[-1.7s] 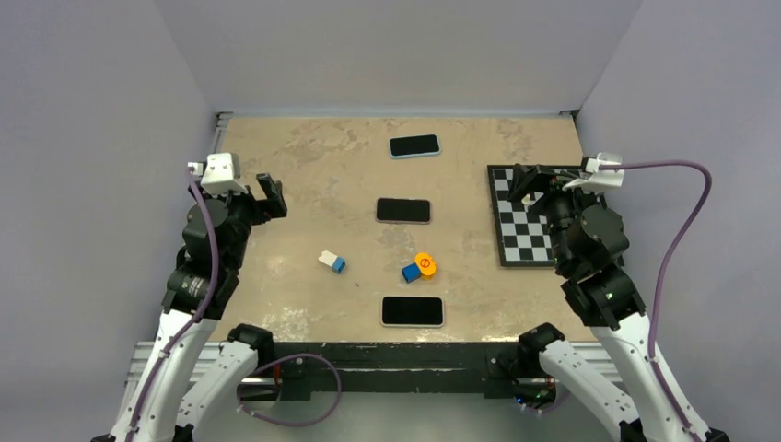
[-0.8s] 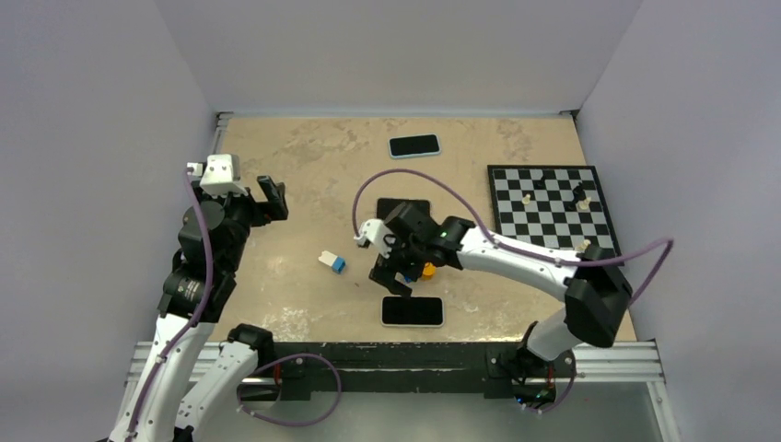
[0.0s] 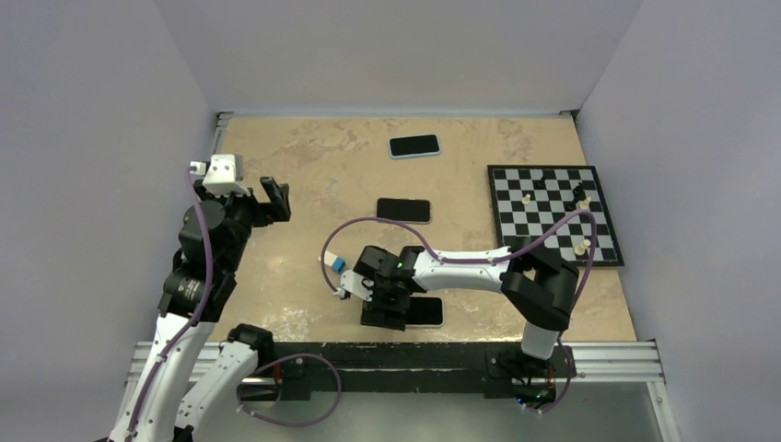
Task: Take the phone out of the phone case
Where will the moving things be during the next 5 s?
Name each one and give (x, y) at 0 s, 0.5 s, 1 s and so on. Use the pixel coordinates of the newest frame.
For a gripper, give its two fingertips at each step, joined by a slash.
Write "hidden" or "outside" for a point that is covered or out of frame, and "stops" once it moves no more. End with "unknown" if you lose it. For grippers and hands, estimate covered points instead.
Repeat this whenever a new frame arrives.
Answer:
black smartphone: (412, 310) (412, 310) (414, 284) (416, 254) (422, 245) (418, 248) (418, 247) (408, 241) (389, 256) (386, 291) (382, 270)
white phone case: (412, 311) (412, 311) (414, 285) (415, 254) (421, 245) (418, 248) (418, 247) (408, 241) (389, 255) (386, 290) (382, 268)
robot's left gripper: (244, 185)/(286, 184) (243, 185)/(285, 184) (249, 210)/(286, 204) (313, 239)/(337, 233) (379, 248)/(399, 264) (399, 247)/(414, 261) (399, 245)/(413, 256) (405, 245)/(408, 247) (366, 269)/(368, 271) (367, 295)/(368, 298) (353, 259)/(364, 276)
robot's right gripper: (394, 326)/(396, 291) (393, 318)/(394, 299) (384, 308)/(391, 282) (403, 233)/(425, 225) (417, 218)/(434, 229) (421, 219)/(435, 233) (424, 218)/(437, 234) (424, 215)/(440, 225) (416, 247)/(435, 226) (402, 294)/(398, 274) (392, 275)/(392, 272)

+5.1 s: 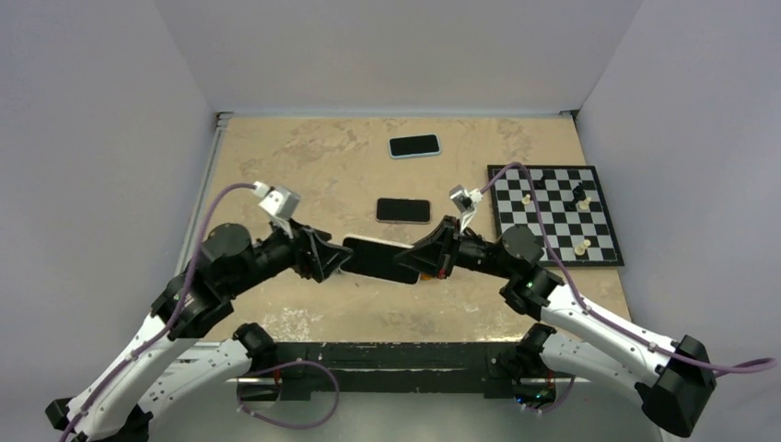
black smartphone: (381, 260) (377, 249) (374, 237) (360, 246) (360, 256) (362, 263) (362, 267) (358, 261) (355, 237) (361, 236) (356, 241)
white phone case: (381, 259) (377, 248) (374, 237) (360, 246) (360, 256) (362, 263) (362, 267) (358, 261) (355, 237) (361, 236) (356, 241)
robot's left gripper: (333, 235)/(354, 248) (357, 220)/(368, 223) (374, 208)/(374, 208) (364, 224)/(366, 226) (374, 246)/(375, 248) (376, 241)/(376, 243) (380, 250)/(379, 252) (382, 246)/(380, 247) (381, 222)/(380, 223) (388, 228)/(386, 227) (371, 221)/(372, 221)
robot's right gripper: (394, 255)/(394, 254) (394, 231)/(394, 230) (390, 231)/(389, 231) (392, 253)/(396, 237) (392, 293)/(388, 279) (388, 296)/(384, 287) (385, 305)/(384, 303) (373, 298)/(373, 296) (373, 270)/(373, 269) (387, 214)/(387, 214) (394, 240)/(400, 233)

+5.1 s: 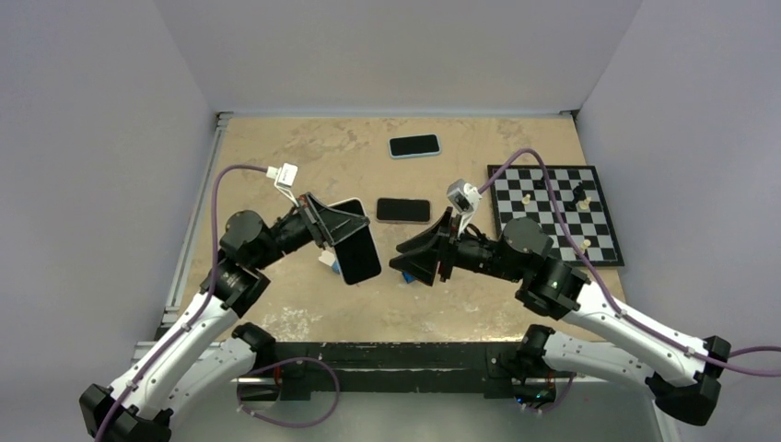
black smartphone: (354, 242) (350, 236) (349, 239) (348, 239) (351, 239) (356, 244) (356, 242) (364, 228) (376, 220) stops
white phone case: (354, 242) (350, 236) (349, 239) (348, 239) (351, 239) (356, 244) (356, 242) (364, 228) (376, 220) stops
robot's left gripper: (366, 217)/(367, 217) (361, 210)/(362, 210) (360, 213)/(361, 213) (360, 213)/(361, 213) (369, 213)/(370, 213) (374, 222)/(374, 223) (376, 221)/(376, 222) (364, 236)/(363, 252) (359, 247)/(359, 260) (359, 246)/(361, 263) (363, 238)/(366, 249)
robot's right gripper: (390, 260)/(396, 247) (376, 273)/(378, 266) (377, 272)/(381, 263) (374, 269)/(378, 262) (372, 269)/(376, 262) (364, 278)/(366, 273) (360, 270)/(360, 270) (368, 253)/(368, 252) (376, 252)/(375, 252) stops

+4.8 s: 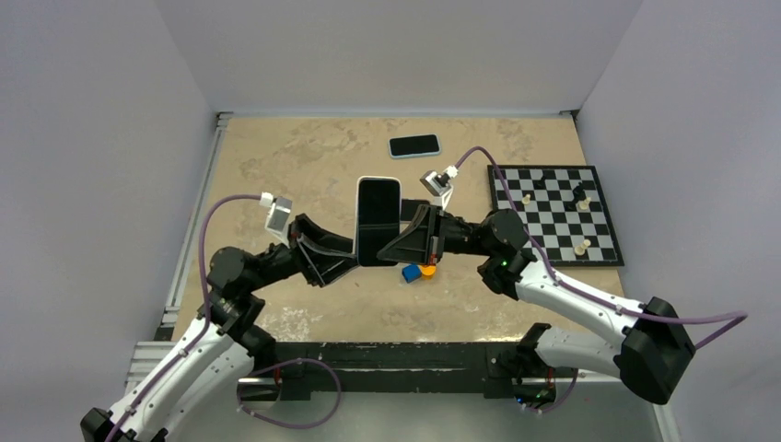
black smartphone: (378, 221) (373, 226) (396, 215) (419, 210) (421, 219) (424, 219) (427, 219) (412, 242) (405, 287) (380, 311) (362, 314)
white phone case: (378, 221) (373, 226) (324, 203) (243, 216) (250, 238) stops
robot's left gripper: (361, 242)/(364, 255) (364, 235)/(368, 244) (327, 217)/(329, 216) (251, 221)/(252, 219) (256, 241)/(256, 239) (249, 247)/(249, 217) (236, 248)/(241, 212) (255, 203)/(285, 182) (264, 201)/(294, 185) (268, 201)/(298, 186) (270, 201)/(299, 185)
robot's right gripper: (377, 254)/(376, 254) (373, 258)/(373, 258) (390, 244)/(390, 244) (411, 236)/(412, 235) (416, 246)/(416, 245) (419, 251)/(420, 251) (430, 244)/(431, 243) (424, 260)/(425, 259) (413, 326)/(413, 326) (380, 329)/(381, 329) (357, 332)/(358, 333)

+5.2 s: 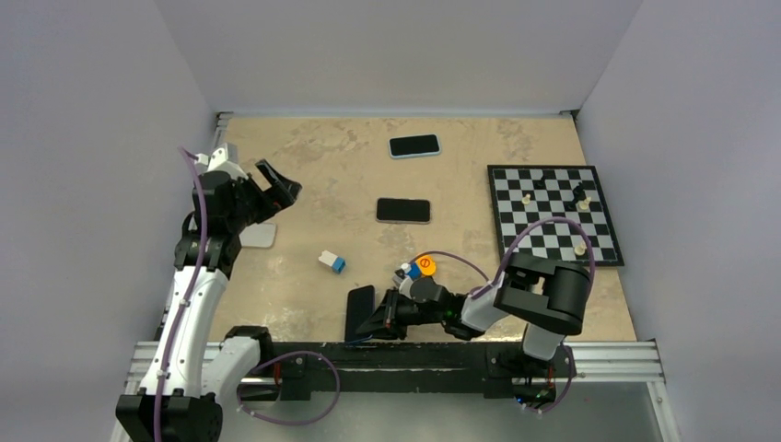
robot's right gripper: (357, 332)/(358, 333) (356, 329)/(358, 331) (354, 324)/(362, 331) (357, 322)/(376, 334) (350, 280)/(373, 266) (404, 218)/(415, 189) (398, 207)/(404, 180) (399, 221)/(403, 197) (395, 229)/(405, 203) (392, 223)/(404, 210) (389, 222)/(407, 209)

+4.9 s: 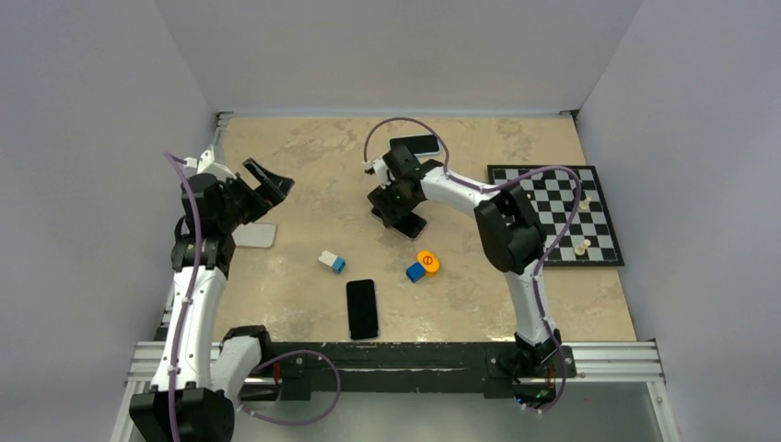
black phone in purplish case: (399, 217) (410, 219) (407, 208) (389, 215) (384, 222) (377, 231) (373, 238) (377, 255) (375, 259) (377, 266) (377, 266)
robot's left gripper: (266, 198)/(291, 181) (290, 205)/(308, 187) (339, 214)/(356, 204) (365, 212)/(382, 208) (369, 204)/(379, 202) (371, 209)/(373, 209) (381, 215)/(383, 216) (385, 229)/(385, 230) (383, 232)/(385, 235) (379, 245)/(382, 251) (381, 243)/(382, 244)
robot's right gripper: (389, 224)/(405, 209) (400, 221)/(422, 211) (394, 206)/(416, 199) (378, 215)/(398, 207) (371, 223)/(390, 214) (364, 233)/(384, 223) (388, 268)/(401, 250) (386, 279)/(385, 272) stops

